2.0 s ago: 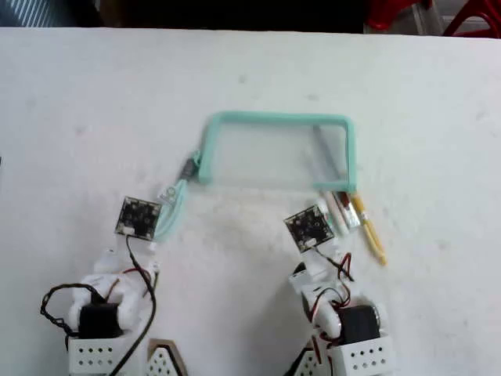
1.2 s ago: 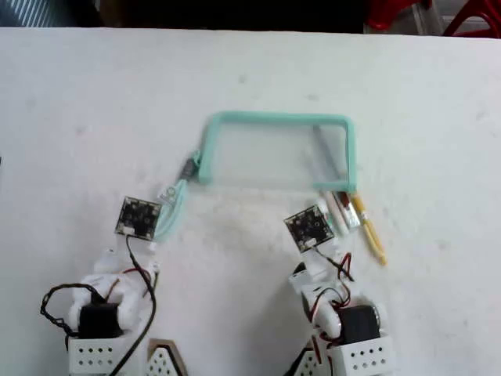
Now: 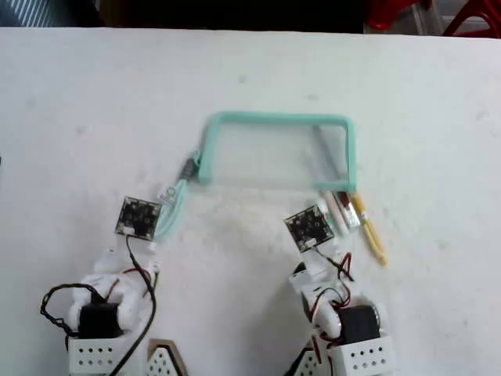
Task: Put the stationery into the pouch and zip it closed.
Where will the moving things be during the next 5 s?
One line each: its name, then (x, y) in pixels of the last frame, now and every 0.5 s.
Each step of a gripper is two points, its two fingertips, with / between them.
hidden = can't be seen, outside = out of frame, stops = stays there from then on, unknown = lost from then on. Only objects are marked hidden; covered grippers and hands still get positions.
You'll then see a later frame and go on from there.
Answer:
left gripper: (142, 234)/(148, 235) (142, 234)/(148, 235) (142, 234)/(148, 235) (142, 234)/(148, 235) (142, 234)/(149, 235) (140, 230)/(146, 230) (138, 220)/(144, 222) (128, 212)/(135, 213) (125, 203)/(133, 204) (130, 185)/(140, 186) (138, 178)/(149, 179)
right gripper: (299, 244)/(306, 240) (299, 244)/(306, 240) (298, 244)/(305, 240) (297, 244)/(304, 241) (277, 254)/(283, 250) (283, 239)/(290, 235) (307, 216)/(314, 213) (319, 206)/(326, 205) (315, 206)/(322, 204) stops

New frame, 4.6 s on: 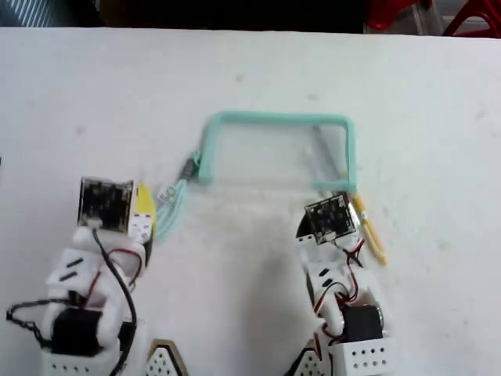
left gripper: (131, 182)/(141, 183) (140, 177)/(151, 178) (150, 173)/(161, 173) (156, 171)/(167, 171) (157, 173)/(168, 173) (158, 173)/(169, 173) (152, 175)/(165, 175) (142, 175)/(159, 175) (113, 169)/(131, 165) (35, 181)/(51, 167) (44, 176)/(61, 163)
right gripper: (312, 206)/(319, 204) (312, 206)/(319, 204) (312, 206)/(319, 204) (312, 206)/(319, 204) (311, 207)/(320, 204) (313, 202)/(330, 198) (308, 193)/(332, 186) (286, 190)/(311, 177) (234, 191)/(251, 174) (184, 176)/(195, 155) (175, 183)/(186, 158)

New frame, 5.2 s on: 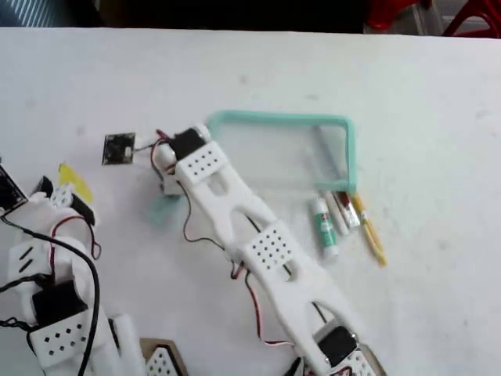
translucent teal zipper pouch: (277, 150) (279, 149) (286, 139) (286, 139) (287, 139) (287, 129) (288, 102) (267, 105) (241, 117) (215, 129) (204, 136)
left gripper: (45, 175)/(62, 163) (58, 171)/(76, 160) (58, 171)/(76, 160) (58, 171)/(76, 160) (58, 171)/(76, 160) (64, 169)/(82, 157) (98, 163)/(118, 159) (109, 163)/(129, 160) (114, 164)/(134, 161) (118, 164)/(138, 163) (129, 167)/(149, 164)
right gripper: (176, 180)/(187, 155) (192, 174)/(198, 152) (199, 159)/(203, 145) (195, 164)/(198, 156) (195, 165)/(197, 160) (196, 125)/(199, 119) (216, 35)/(221, 31) (215, 15)/(221, 11) (208, 15)/(214, 10) (200, 14)/(207, 10) (181, 26)/(187, 21)

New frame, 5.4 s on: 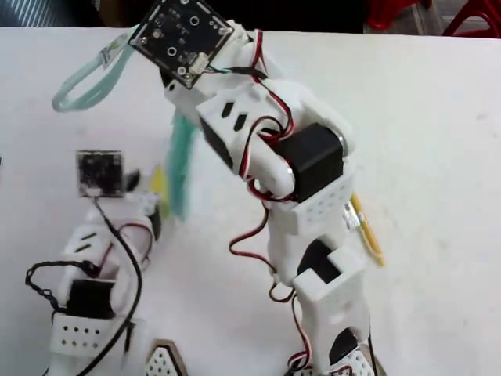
translucent teal zipper pouch: (197, 141) (207, 146) (207, 158) (191, 150) (204, 159) (181, 162) (184, 157) (204, 146) (202, 167) (216, 182) (212, 193)
left gripper: (139, 169)/(159, 165) (162, 176)/(187, 184) (152, 171)/(204, 183) (153, 145)/(197, 168) (178, 169)/(220, 188) (187, 170)/(228, 195) (171, 180)/(216, 208) (139, 197)/(191, 225) (103, 177)/(164, 192) (106, 174)/(169, 182) (121, 181)/(180, 197)
right gripper: (163, 38)/(169, 33) (172, 25)/(179, 20) (162, 47)/(168, 42) (137, 70)/(143, 66) (156, 58)/(162, 53) (136, 81)/(142, 76) (136, 80)/(142, 75) (150, 61)/(157, 56) (152, 73)/(159, 68) (160, 91)/(166, 86) (163, 124)/(168, 118)

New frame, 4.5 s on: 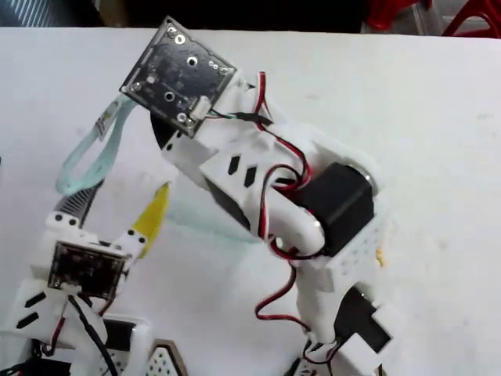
translucent teal zipper pouch: (216, 182) (212, 193) (209, 204) (205, 215) (202, 184) (195, 181) (192, 185) (191, 189) (191, 190) (193, 191) (196, 191)
left gripper: (106, 174)/(169, 182) (121, 181)/(180, 197) (135, 189)/(191, 213) (149, 196)/(202, 229) (162, 178)/(209, 202) (173, 165)/(209, 177) (176, 163)/(206, 172) (177, 162)/(204, 173) (180, 165)/(213, 183) (180, 172)/(218, 188) (176, 181)/(218, 188)
right gripper: (160, 91)/(166, 86) (163, 124)/(168, 118) (166, 156)/(171, 149) (169, 189)/(173, 181) (153, 150)/(158, 144) (165, 106)/(171, 102) (174, 103)/(181, 98) (181, 111)/(187, 106) (182, 109)/(188, 104) (184, 106)/(190, 101) (188, 103)/(194, 99)

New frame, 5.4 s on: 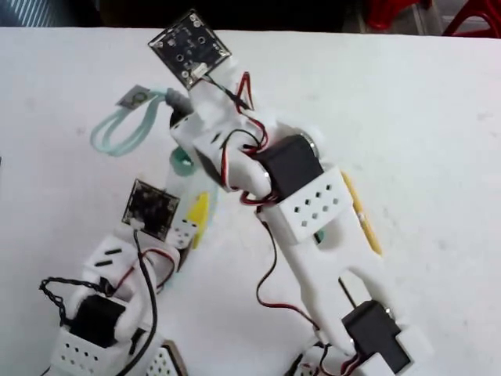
translucent teal zipper pouch: (194, 191) (194, 190) (197, 184) (198, 181) (201, 178) (202, 177) (203, 176) (203, 179) (202, 186) stops
left gripper: (174, 186)/(207, 191) (183, 186)/(196, 188) (185, 185)/(193, 187) (184, 184)/(192, 186) (185, 185)/(193, 187) (186, 185)/(194, 187) (186, 185)/(194, 186) (185, 185)/(193, 187) (186, 186)/(194, 188) (190, 187)/(198, 190) (191, 188)/(199, 190)
right gripper: (186, 106)/(192, 101) (194, 103)/(200, 98) (213, 88)/(219, 84) (219, 80)/(225, 76) (235, 71)/(241, 68) (242, 66)/(249, 63) (246, 64)/(254, 60) (240, 79)/(262, 57) (220, 124)/(262, 54) (209, 149)/(223, 86) (217, 149)/(228, 109)

